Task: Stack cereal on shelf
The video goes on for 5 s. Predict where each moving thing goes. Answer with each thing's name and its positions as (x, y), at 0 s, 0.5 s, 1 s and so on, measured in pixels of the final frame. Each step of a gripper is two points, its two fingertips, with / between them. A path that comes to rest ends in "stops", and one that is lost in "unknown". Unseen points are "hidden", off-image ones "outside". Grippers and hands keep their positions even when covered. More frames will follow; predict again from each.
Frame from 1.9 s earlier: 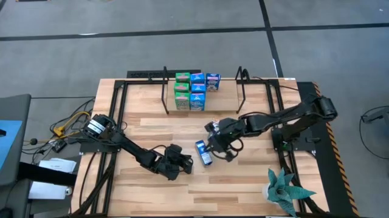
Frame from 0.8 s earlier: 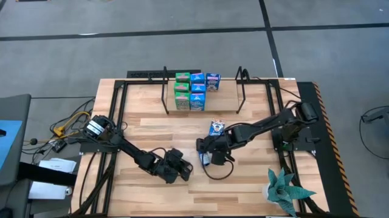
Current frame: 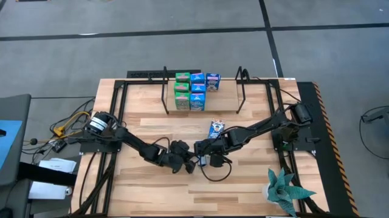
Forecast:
robot's left gripper: (196, 154)/(196, 154) (200, 148)/(200, 148) (197, 150)/(197, 150) (183, 149)/(183, 149) (173, 156)/(173, 156) (171, 158)/(171, 158) (172, 156)/(172, 156) stops
robot's right gripper: (207, 153)/(197, 153) (208, 151)/(198, 150) (208, 152)/(198, 148) (206, 157)/(196, 150) (200, 164)/(191, 155) (204, 163)/(194, 155) (204, 163)/(194, 155) (202, 162)/(192, 154) (202, 159)/(194, 150) stops

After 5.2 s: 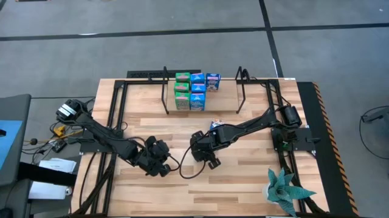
blue Frosted Flakes box: hidden (200, 129) (211, 93) (216, 86) (218, 87) (221, 86) (221, 85) (221, 81) (221, 81) (220, 84) (218, 87)
robot's left gripper: (171, 155)/(171, 155) (172, 154)/(172, 154) (173, 151)/(173, 151) (173, 149)/(173, 149) (184, 134)/(184, 134) (185, 90)/(190, 96) (199, 79)/(203, 88) (204, 75)/(206, 83) (206, 78)/(207, 86) (209, 83)/(210, 92) (211, 88)/(212, 96)
robot's right gripper: (201, 158)/(198, 153) (192, 122)/(192, 117) (214, 82)/(217, 78) (219, 81)/(221, 78) (221, 82)/(222, 79) (225, 81)/(226, 77) (224, 84)/(225, 80) (226, 77)/(227, 73) (226, 77)/(227, 72) (224, 82)/(224, 78) (222, 87)/(222, 83)

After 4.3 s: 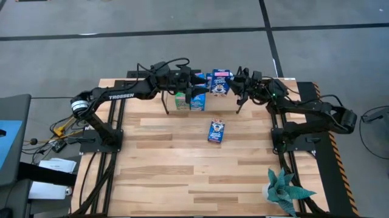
blue Frosted Flakes box: (220, 82) (219, 86) (217, 89) (216, 92) (214, 100) (213, 106) (212, 107) stops
robot's left gripper: (208, 81)/(209, 89) (211, 86)/(211, 95) (211, 89)/(212, 94) (211, 91)/(211, 95) (207, 101)/(208, 104) (206, 105)/(207, 109) (206, 106)/(207, 110) (205, 108)/(206, 113) stops
robot's right gripper: (225, 79)/(225, 75) (223, 85)/(223, 81) (222, 87)/(222, 83) (223, 87)/(223, 81) (224, 100)/(226, 88) (219, 106)/(218, 93) (214, 108)/(214, 92) (214, 111)/(212, 96) (214, 114)/(212, 99) stops

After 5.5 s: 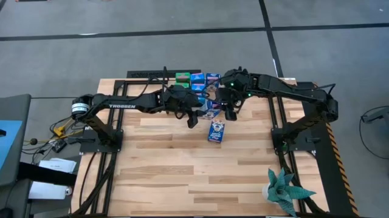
blue Frosted Flakes box: (211, 110) (217, 103) (219, 98) (217, 91) stops
robot's left gripper: (204, 106)/(206, 113) (192, 106)/(195, 114) (188, 105)/(191, 114) (188, 105)/(191, 113) (187, 104)/(191, 112) (187, 104)/(191, 112) (187, 104)/(191, 112) (187, 104)/(191, 112) (187, 104)/(191, 112) (196, 99)/(197, 108) (190, 104)/(190, 116)
robot's right gripper: (213, 109)/(213, 104) (219, 105)/(219, 100) (222, 95)/(222, 91) (218, 93)/(218, 88) (217, 93)/(216, 88) (216, 92)/(215, 88) (215, 93)/(214, 86) (215, 94)/(214, 84) (215, 88)/(214, 79) (229, 95)/(227, 88) (237, 118)/(236, 115)

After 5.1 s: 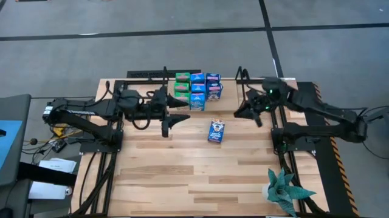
blue Frosted Flakes box: (216, 131) (216, 131) (215, 133) (213, 140) (213, 141) (212, 141) (208, 142) (207, 142) (207, 142) (206, 144) (206, 146)
robot's left gripper: (189, 103)/(190, 115) (186, 108)/(188, 120) (184, 117)/(186, 128) (180, 122)/(183, 133) (184, 129)/(189, 139) (185, 133)/(191, 142) (188, 139)/(195, 146) (193, 138)/(199, 146) (194, 139)/(200, 147) (194, 139)/(200, 147) (193, 137)/(199, 144)
robot's right gripper: (233, 117)/(232, 114) (226, 127)/(226, 127) (222, 132)/(222, 131) (213, 144)/(213, 144) (218, 137)/(218, 136) (221, 144)/(221, 143) (221, 143)/(221, 142) (217, 133)/(217, 132) (218, 129)/(218, 128) (216, 134)/(216, 134) (218, 140)/(218, 140)

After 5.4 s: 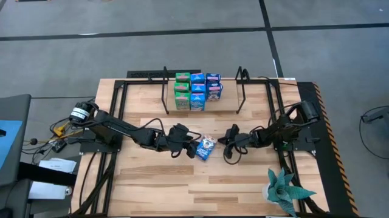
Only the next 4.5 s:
blue Frosted Flakes box: (205, 148) (205, 148) (203, 146) (202, 145) (200, 143) (199, 142) stops
robot's left gripper: (194, 137)/(201, 142) (199, 148)/(201, 150) (198, 147)/(198, 147) (194, 145)/(194, 145) (189, 142)/(189, 142) (187, 133)/(187, 133) (185, 141)/(185, 141) (187, 142)/(187, 142) (183, 146)/(183, 146) (188, 139)/(188, 139)

